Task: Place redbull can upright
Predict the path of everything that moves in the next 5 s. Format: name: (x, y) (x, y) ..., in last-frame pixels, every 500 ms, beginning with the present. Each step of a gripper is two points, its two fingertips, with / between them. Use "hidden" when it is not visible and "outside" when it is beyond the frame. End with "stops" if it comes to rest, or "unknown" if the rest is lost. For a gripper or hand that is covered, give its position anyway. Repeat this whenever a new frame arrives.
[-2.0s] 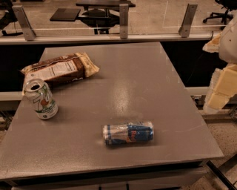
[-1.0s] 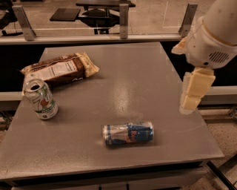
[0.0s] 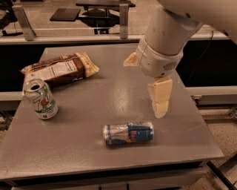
white robot gripper with yellow fingers: (159, 117)/(124, 65) (157, 116)/(112, 71) (158, 112)/(104, 77) (161, 105)/(100, 83) (164, 98)/(95, 89) (162, 97)/(92, 98) (160, 95)/(89, 106) (151, 95)/(93, 127) (146, 94)/(100, 139) (141, 97)/(113, 151) (141, 101)/(125, 156)

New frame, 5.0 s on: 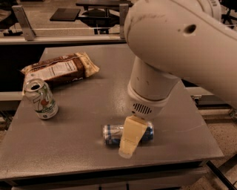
blue and silver Red Bull can: (128, 133) (128, 133) (128, 133) (127, 131) (124, 124) (120, 117) (116, 108) (113, 98) (114, 89) (119, 86) (120, 84)
white robot gripper with yellow fingers: (141, 101)/(125, 156) (143, 102)/(129, 153) (141, 108)/(132, 151) (139, 113)/(132, 147) (136, 112)/(129, 139) (134, 111)/(126, 130) (131, 106)/(119, 122) (129, 100)/(112, 111) (131, 94)/(108, 100) (135, 96)/(110, 95) (134, 96)/(109, 91)

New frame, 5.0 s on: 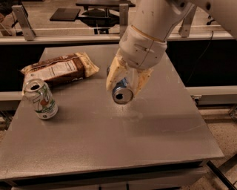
blue and silver Red Bull can: (120, 84) (121, 84) (123, 82) (129, 81) (136, 78) (142, 74) (141, 69) (137, 67) (133, 64) (130, 63) (129, 62)
white robot gripper with yellow fingers: (134, 96)/(109, 91) (135, 95)/(110, 89) (137, 94)/(112, 85) (140, 92)/(118, 79) (144, 89)/(126, 74) (147, 86)/(131, 71) (145, 81)/(130, 66) (141, 79)/(128, 60) (134, 76)/(125, 55) (129, 74)/(124, 51) (127, 74)/(123, 51)

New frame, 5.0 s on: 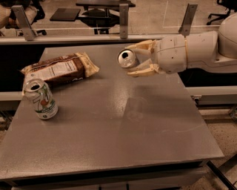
blue and silver Red Bull can: (129, 62) (131, 62) (131, 64) (131, 67) (131, 71) (129, 76) (125, 82) (122, 86) (119, 89) (117, 91) (115, 93)
white robot gripper with yellow fingers: (127, 74)/(123, 51) (126, 70)/(125, 49) (127, 71)/(127, 50) (127, 73)/(128, 52) (128, 75)/(130, 55) (127, 80)/(127, 60) (124, 85)/(123, 65) (121, 89)/(118, 69) (119, 92)/(115, 72) (117, 94)/(111, 75) (115, 95)/(109, 76)

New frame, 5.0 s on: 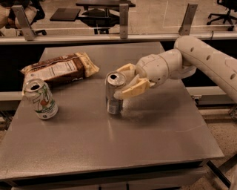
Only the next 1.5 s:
blue and silver Red Bull can: (115, 93) (113, 95) (111, 97) (111, 98)
white robot gripper with yellow fingers: (115, 95)/(109, 76) (113, 97)/(106, 79) (111, 99)/(104, 81) (112, 101)/(101, 83)

